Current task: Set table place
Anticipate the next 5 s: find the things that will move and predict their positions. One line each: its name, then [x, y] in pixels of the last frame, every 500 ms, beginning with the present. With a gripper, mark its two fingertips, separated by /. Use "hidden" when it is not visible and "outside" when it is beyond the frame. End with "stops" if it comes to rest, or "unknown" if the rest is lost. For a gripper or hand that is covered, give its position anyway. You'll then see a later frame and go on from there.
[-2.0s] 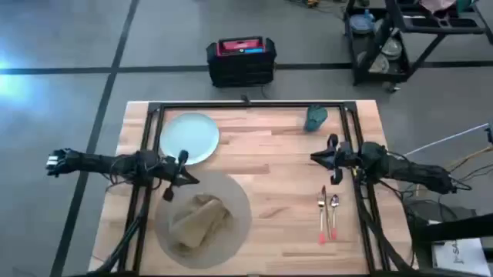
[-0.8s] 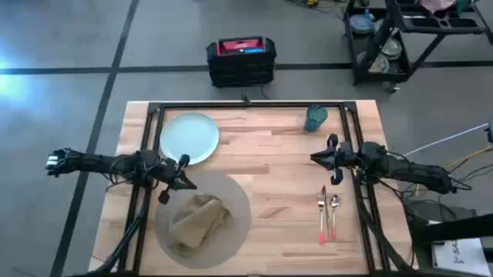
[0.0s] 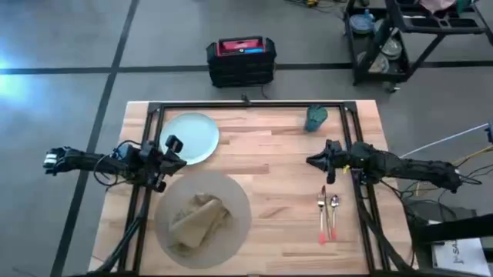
round taupe placemat: [203, 219] [203, 219] [203, 219] [203, 219] [227, 193] [251, 167] stops
tan cloth napkin: [198, 223] [198, 223] [198, 223] [198, 223] [223, 197] [248, 170] [250, 171] [250, 171] [250, 171] [241, 173] [186, 212]
left gripper: [187, 162]/[186, 164] [203, 148]/[203, 150] [223, 165]/[222, 166] [217, 178]/[216, 179] [215, 178]/[214, 180] [212, 178]/[211, 180] [232, 169]/[227, 182] [241, 156]/[236, 171] [240, 163]/[238, 168] [216, 168]/[214, 170] [157, 206]/[154, 207]
right gripper: [306, 159]/[306, 161] [287, 161]/[287, 163] [263, 173]/[265, 181] [238, 191]/[240, 201] [254, 167]/[256, 174] [270, 144]/[271, 147] [282, 142]/[283, 154] [309, 139]/[310, 152] [307, 140]/[309, 152] [303, 144]/[304, 156] [301, 147]/[303, 158]

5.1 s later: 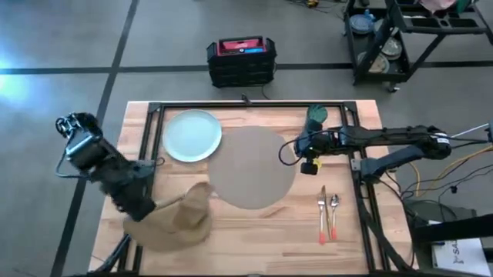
tan cloth napkin: [174, 221] [172, 229] [172, 231] [172, 230] [171, 230] [169, 231] stops
pale blue plate: [192, 135] [192, 135] [192, 135] [192, 135] [192, 135] [192, 135] [192, 135] [192, 135] [192, 135] [192, 136] [224, 139]
left gripper: [145, 214]/[143, 215] [164, 208]/[155, 217] [178, 209]/[170, 218] [187, 211]/[184, 214] [191, 203]/[187, 208] [193, 194]/[187, 202] [194, 184]/[187, 195] [204, 159]/[199, 172] [208, 151]/[200, 162] [207, 156]/[205, 159] [226, 158]/[224, 160]
right gripper: [301, 147]/[303, 158] [297, 148]/[298, 159] [293, 146]/[294, 158] [288, 145]/[290, 156] [283, 146]/[285, 158] [278, 149]/[280, 160] [273, 151]/[275, 162] [279, 147]/[281, 158] [284, 145]/[285, 156] stops

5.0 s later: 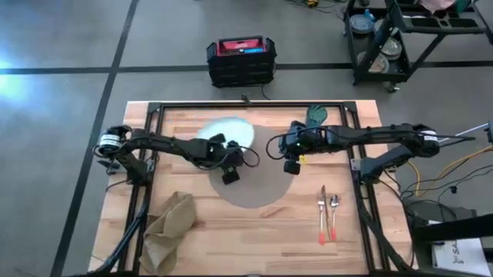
round taupe placemat: [252, 166] [252, 166] [252, 166] [252, 166] [252, 166] [253, 165] [256, 162] [256, 158] [256, 155] stops
pale blue plate: [225, 139] [246, 158] [248, 161] [249, 164] [247, 163] [249, 163] [253, 159] [253, 156] [253, 152] stops
left gripper: [226, 158]/[225, 160] [234, 177]/[233, 179] [236, 180]/[235, 184] [235, 182]/[234, 188] [224, 177]/[221, 186] [214, 176]/[213, 180] [213, 165]/[213, 168] [213, 158]/[213, 162] [213, 150]/[213, 157] [201, 177]/[197, 186] [187, 199]/[179, 208]
right gripper: [286, 145]/[287, 155] [287, 142]/[287, 153] [287, 142]/[287, 153] [288, 145]/[287, 156] [292, 157]/[291, 167] [290, 164]/[289, 170] [290, 163]/[289, 166] [290, 153]/[289, 158] [290, 144]/[289, 150] [285, 161]/[285, 171] [283, 168]/[283, 178]

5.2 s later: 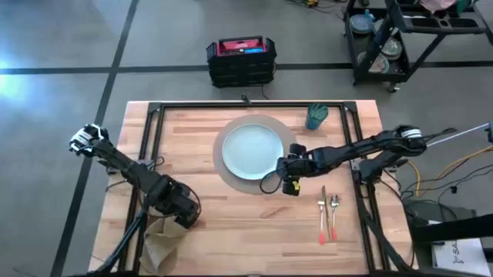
tan cloth napkin: [167, 232] [167, 232] [167, 232] [191, 221] [230, 203] [230, 185] [231, 166] [230, 159] [230, 157] [237, 156] [238, 157]
left gripper: [182, 206]/[173, 215] [174, 215]/[168, 220] [180, 216]/[177, 220] [202, 200]/[200, 203] [235, 172]/[233, 175] [231, 151]/[230, 154] [227, 130]/[226, 133] [223, 118]/[223, 120] stops
right gripper: [283, 168]/[283, 178] [283, 168]/[283, 178] [283, 167]/[283, 177] [279, 169]/[279, 180] [272, 172]/[273, 184] [261, 170]/[262, 182] [250, 168]/[250, 180] [233, 160]/[230, 170] [233, 154]/[231, 158] [254, 146]/[252, 149] [258, 155]/[255, 160]

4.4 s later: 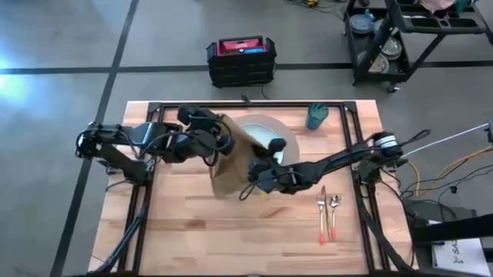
tan cloth napkin: [236, 156] [237, 157] [238, 158] [239, 158] [240, 158] [255, 164] [253, 176] [253, 195] [257, 214] [254, 211] [251, 203]
left gripper: [222, 117]/[221, 119] [223, 116]/[222, 119] [224, 116]/[224, 118] [224, 116]/[224, 118] [224, 117]/[223, 119] [221, 133]/[220, 135] [212, 158]/[212, 160] [210, 180]/[210, 182] [213, 198]/[212, 200] [214, 191]/[214, 193] [205, 199]/[205, 202]
right gripper: [253, 145]/[252, 148] [257, 154]/[255, 159] [261, 162]/[258, 170] [262, 159]/[259, 166] [261, 151]/[259, 154] [282, 144]/[281, 146] [291, 160]/[291, 162] [294, 175]/[294, 177] [299, 184]/[299, 185] [296, 172]/[296, 174] [270, 151]/[270, 153]

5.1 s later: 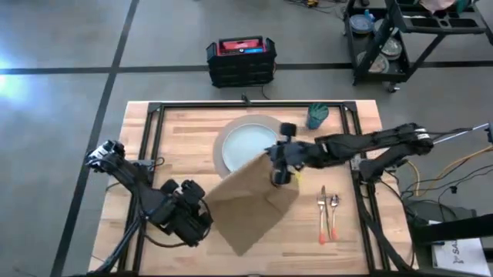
tan cloth napkin: [250, 202] [246, 200] [243, 199] [240, 199] [240, 199] [240, 199] [244, 202] [251, 207] [253, 209] stops
left gripper: [204, 199]/[204, 202] [197, 187]/[197, 189] [199, 188]/[201, 192] [200, 188]/[204, 195] [197, 188]/[202, 195] [196, 189]/[201, 196] [195, 200]/[199, 206] [193, 218]/[196, 222] [198, 212]/[206, 222] [200, 218]/[207, 228] [205, 223]/[209, 229]
right gripper: [266, 149]/[266, 152] [253, 148]/[254, 155] [259, 165]/[260, 174] [265, 181]/[267, 192] [266, 193]/[267, 205] [256, 214]/[257, 223] [263, 226]/[264, 233] [285, 231]/[285, 234] [288, 224]/[287, 230] [292, 219]/[289, 228] [294, 217]/[290, 228]

